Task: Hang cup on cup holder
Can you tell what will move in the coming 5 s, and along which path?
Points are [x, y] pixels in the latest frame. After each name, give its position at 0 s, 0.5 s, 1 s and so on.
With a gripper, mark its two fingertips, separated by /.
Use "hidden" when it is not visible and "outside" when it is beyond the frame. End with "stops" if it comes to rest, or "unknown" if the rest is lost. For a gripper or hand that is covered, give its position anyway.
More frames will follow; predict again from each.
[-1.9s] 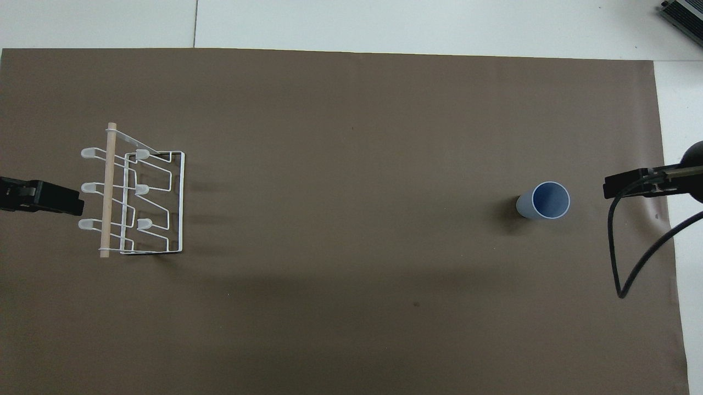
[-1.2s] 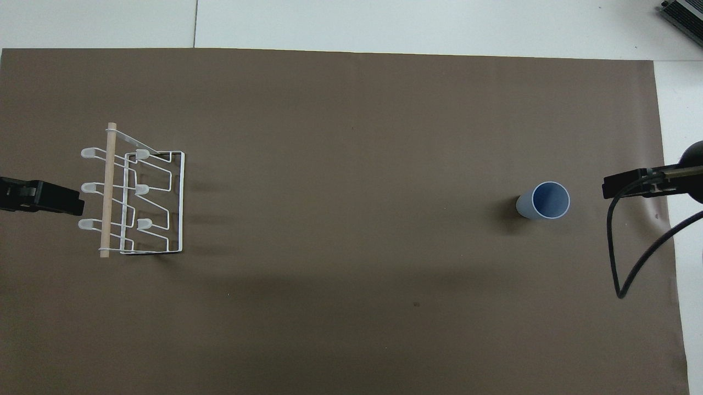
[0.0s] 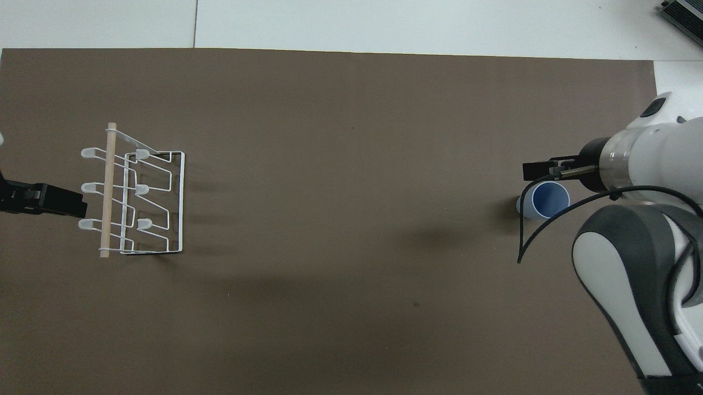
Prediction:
robot's right gripper: [573, 163]/[524, 169] [530, 164]/[490, 169] [515, 170]/[477, 174] [524, 177]/[484, 184] [538, 187]/[499, 194] [548, 191]/[510, 200] [540, 197]/[502, 206] [534, 201]/[502, 209] [524, 202]/[509, 205] [518, 203]/[516, 203] [512, 202]/[510, 202]

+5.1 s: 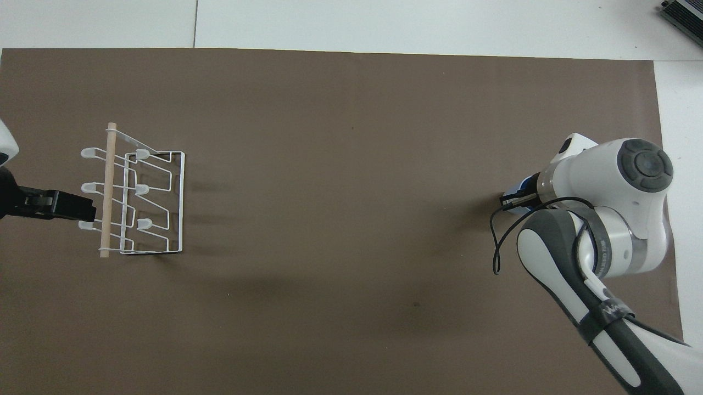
light blue cup: [532, 194] [486, 182] [432, 179] [360, 192] [283, 199] [234, 211] [224, 215] [228, 214] [231, 213] [230, 212] [217, 212]
robot's left gripper: [88, 213]/[26, 210] [88, 210]/[26, 209] [122, 204]/[73, 236] [138, 168]/[123, 225] [149, 165]/[148, 225] [159, 151]/[164, 212] [173, 147]/[178, 210] [195, 161]/[195, 223] [208, 166]/[206, 227] [218, 178]/[215, 225] [207, 180]/[202, 225]
robot's right gripper: [510, 200]/[508, 201] [463, 185]/[460, 186] [418, 183]/[416, 184] [351, 193]/[349, 193] [269, 191]/[267, 191] [221, 203]/[218, 202] [213, 208]/[211, 207] [216, 208]/[214, 207] [218, 208]/[215, 207] [220, 206]/[217, 205] [230, 211]/[209, 202]

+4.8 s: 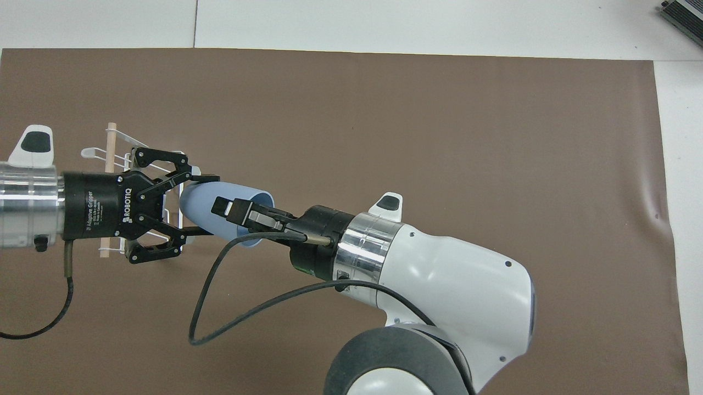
light blue cup: [227, 212] [205, 212] [151, 177] [129, 149] [136, 148] [141, 152] [145, 158] [152, 163] stops
robot's left gripper: [214, 178]/[210, 224] [196, 181]/[190, 224] [139, 147]/[129, 188] [111, 116]/[86, 151] [116, 112]/[86, 140] [128, 120]/[99, 145] [134, 127]/[104, 150] [144, 126]/[105, 157] [157, 120]/[116, 149] [163, 134]/[110, 152] [143, 179]/[82, 181]
robot's right gripper: [220, 208]/[215, 205] [244, 214]/[208, 199] [271, 211]/[228, 204] [373, 185]/[332, 206] [502, 162]/[471, 192] [567, 186]/[533, 193] [580, 203]/[543, 204] [580, 225]/[526, 223] [580, 225]/[526, 222] [580, 225]/[526, 223] [591, 235]/[533, 233]

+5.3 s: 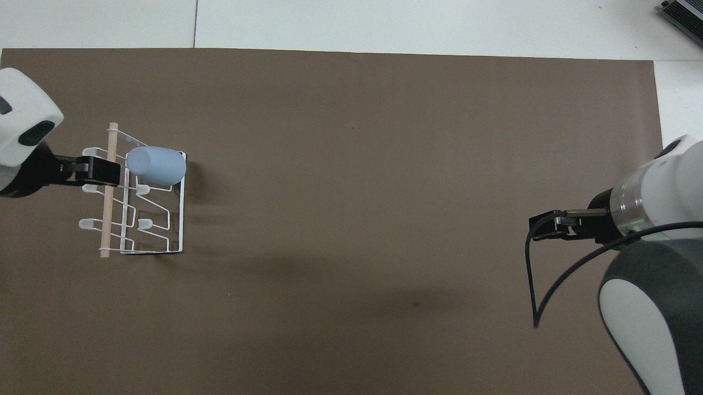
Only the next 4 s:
robot's left gripper: [110, 178]/[45, 178] [69, 190]/[4, 187] [73, 199]/[8, 193] [74, 201]/[9, 194] [79, 204]/[14, 198] [81, 206]/[17, 199] [83, 209]/[20, 202] stops
robot's right gripper: [591, 235]/[534, 233] [590, 220]/[533, 218] [589, 219]/[532, 217] [596, 222]/[539, 219] [605, 221]/[546, 217] [608, 220]/[550, 216] [608, 210]/[550, 206] stops

